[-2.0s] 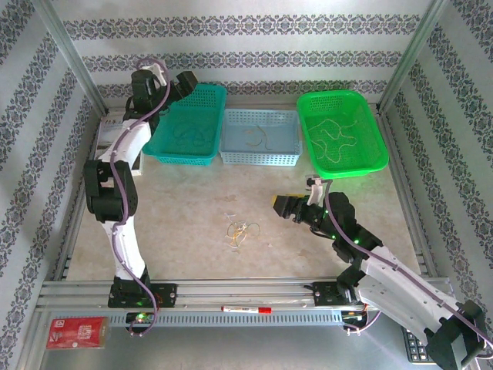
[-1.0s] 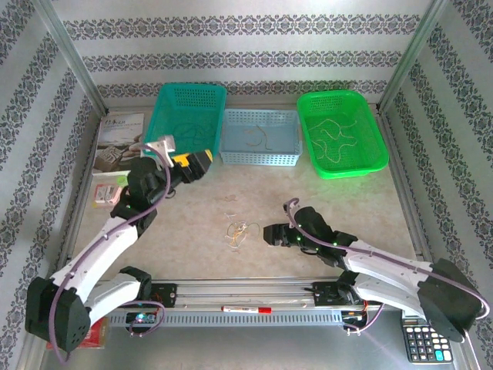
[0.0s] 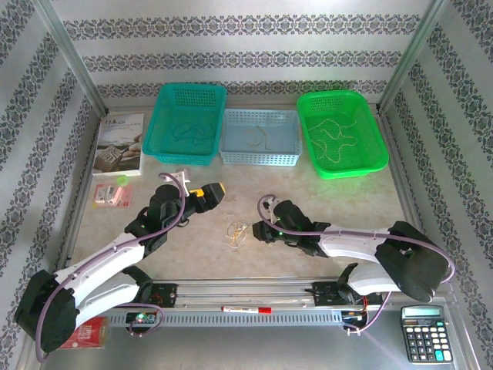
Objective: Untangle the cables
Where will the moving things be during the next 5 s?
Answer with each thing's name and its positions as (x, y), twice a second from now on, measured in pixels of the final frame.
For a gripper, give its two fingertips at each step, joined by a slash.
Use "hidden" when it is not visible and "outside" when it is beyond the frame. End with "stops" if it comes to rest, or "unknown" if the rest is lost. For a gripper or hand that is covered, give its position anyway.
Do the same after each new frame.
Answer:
olive green cable: (243, 229) (246, 220) (249, 207) (249, 205) (246, 202) (243, 199) (243, 181) (249, 154) (265, 139) (267, 143) (260, 143)
orange cable: (237, 235) (238, 233) (245, 215) (247, 220) (247, 219) (246, 218) (242, 226) (239, 237) stops
white cable: (237, 230) (238, 230) (245, 214) (248, 221) (246, 219) stops
robot's left gripper: (204, 191)/(223, 187) (208, 195)/(228, 194) (220, 206)/(240, 214) (226, 209)/(245, 219) (232, 208)/(250, 217) (237, 208)/(250, 214) (239, 211)/(246, 214) (234, 208)/(248, 215) (217, 199)/(236, 208) (208, 197)/(230, 204) (205, 200)/(227, 203)
robot's right gripper: (253, 228)/(260, 226) (255, 214)/(255, 214) (252, 202)/(252, 202) (250, 201)/(250, 201) (249, 200)/(249, 200) (245, 198)/(245, 198) (244, 179)/(244, 179) (263, 152)/(263, 152) (274, 122)/(274, 122) (263, 126)/(275, 130) (245, 187)/(257, 185)

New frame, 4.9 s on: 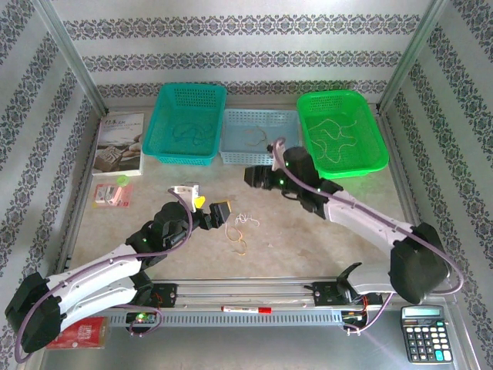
orange cable: (236, 239) (236, 239) hidden hidden hidden hidden (237, 212) (238, 210) (239, 209) (240, 206) (238, 195)
white cable: (243, 220) (243, 220) (243, 220) (243, 220) (243, 220) (242, 218) (238, 211) (239, 213) (241, 214) (242, 216) (240, 218)
robot's left gripper: (206, 198)/(228, 203) (203, 203)/(225, 204) (196, 206)/(218, 204) (193, 205)/(215, 201) (192, 205)/(214, 201) (192, 205)/(214, 201) (200, 204)/(221, 205) (215, 211)/(233, 218) (223, 209)/(237, 216) (233, 204)/(242, 209) (234, 208)/(236, 209)
robot's right gripper: (245, 171)/(257, 171) (243, 229)/(253, 224) (234, 256)/(243, 249) (234, 255)/(240, 249) (239, 252)/(240, 250) (237, 238)/(237, 238) (239, 210)/(239, 210) (239, 202)/(239, 202) (241, 198)/(241, 198) (239, 196)/(239, 196) (237, 179)/(237, 179)

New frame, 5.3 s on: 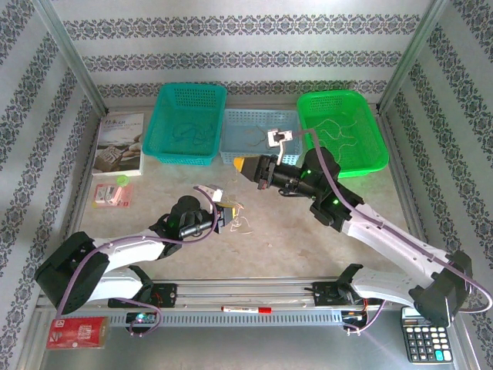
orange cable: (237, 189) (236, 185) (233, 185) (232, 188) (230, 174) (240, 151) (257, 131) (255, 134) (250, 142) stops
white cable: (239, 220) (241, 211) (239, 213) (238, 216) (234, 225) (231, 230) stops
robot's left gripper: (234, 209)/(235, 209) (228, 204)/(235, 208) (225, 191)/(237, 199) (230, 185)/(241, 191) (233, 197)/(236, 198) (228, 198)/(235, 201) (215, 189)/(235, 198) (206, 190)/(228, 198) (206, 191)/(227, 197) (199, 199)/(220, 199) (189, 213)/(212, 210)
robot's right gripper: (235, 161)/(235, 161) (234, 156)/(234, 156) (232, 163)/(232, 163) (227, 170)/(227, 170) (227, 154)/(227, 154) (248, 127)/(248, 127) (266, 105)/(266, 105) (260, 100)/(266, 105) (257, 118)/(265, 121) (244, 195)/(253, 193) (233, 239)/(243, 233)

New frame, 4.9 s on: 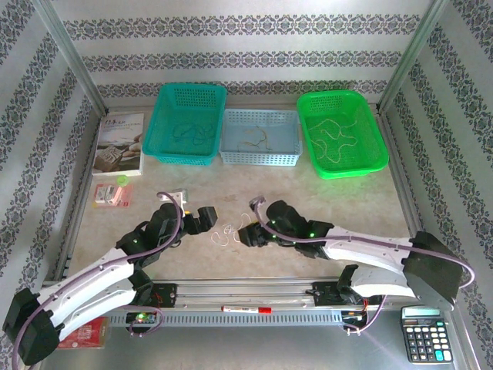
white cable: (232, 230) (232, 230) (233, 229) (236, 225) (239, 221) (242, 218) (244, 215) (246, 214) (246, 213) (246, 213) (249, 210)
robot's left gripper: (190, 213)/(214, 210) (174, 207)/(197, 200) (164, 201)/(185, 190) (165, 202)/(185, 190) (173, 199)/(191, 189) (190, 201)/(206, 194) (203, 209)/(222, 210) (202, 208)/(225, 214) (203, 207)/(226, 214) (203, 209)/(226, 216) (203, 212)/(225, 219)
robot's right gripper: (239, 232)/(248, 227) (209, 246)/(218, 237) (206, 244)/(215, 237) (215, 239)/(215, 239) (221, 205)/(221, 205) (233, 191)/(233, 191) (244, 189)/(244, 189) (248, 189)/(248, 189) (251, 188)/(251, 188) (252, 186)/(252, 186) (257, 182)/(257, 182)

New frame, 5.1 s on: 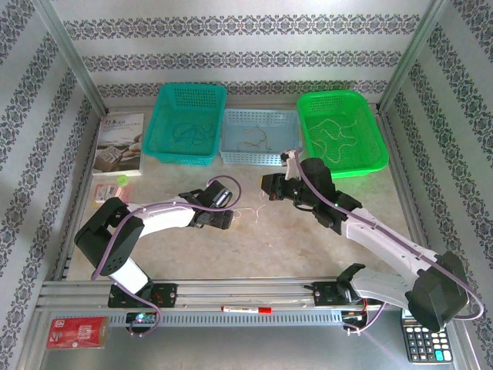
white cable: (250, 209) (260, 199) (273, 190) (290, 182) (279, 189) (294, 179) (254, 187) (236, 181) (249, 153) (254, 145) (260, 154)
robot's left gripper: (204, 212)/(225, 219) (205, 212)/(225, 219) (206, 212)/(225, 219) (206, 212)/(225, 219) (206, 212)/(227, 219) (212, 184)/(236, 197) (240, 175)/(254, 195) (256, 181)/(258, 184) (259, 195)/(260, 197) (258, 205)/(259, 207) (246, 199)/(252, 206)
robot's right gripper: (260, 179)/(260, 179) (293, 149)/(293, 149) (331, 137)/(331, 137) (374, 126)/(374, 126) (319, 131)/(319, 131) (283, 142)/(283, 142) (247, 148)/(247, 148) (230, 133)/(230, 133) (241, 96)/(241, 96) (260, 75)/(261, 75) (262, 81)/(262, 81)

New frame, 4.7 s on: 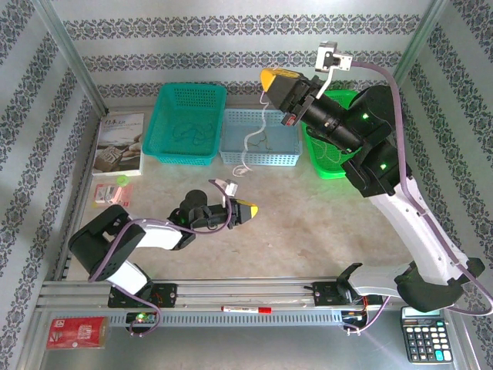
white cable: (250, 141) (267, 162) (263, 159) (259, 155) (256, 152) (261, 153) (271, 157) (269, 163) (257, 170) (246, 177) (241, 189)
robot's left gripper: (255, 207)/(257, 209) (239, 193)/(247, 204) (242, 167)/(252, 184) (260, 175)/(265, 184) (266, 191)/(269, 195) (266, 197)/(268, 199) (265, 201)/(265, 201) (257, 202)/(257, 202) (253, 201)/(253, 201) (256, 199)/(256, 199) (253, 190)/(253, 190)
robot's right gripper: (263, 73)/(263, 73) (262, 88)/(262, 88) (250, 108)/(250, 107) (235, 111)/(235, 111) (246, 91)/(246, 91) (256, 81)/(256, 81) (271, 79)/(271, 78) (312, 76)/(312, 76) (297, 88)/(297, 88) (267, 128)/(276, 128) (277, 150)/(292, 149)

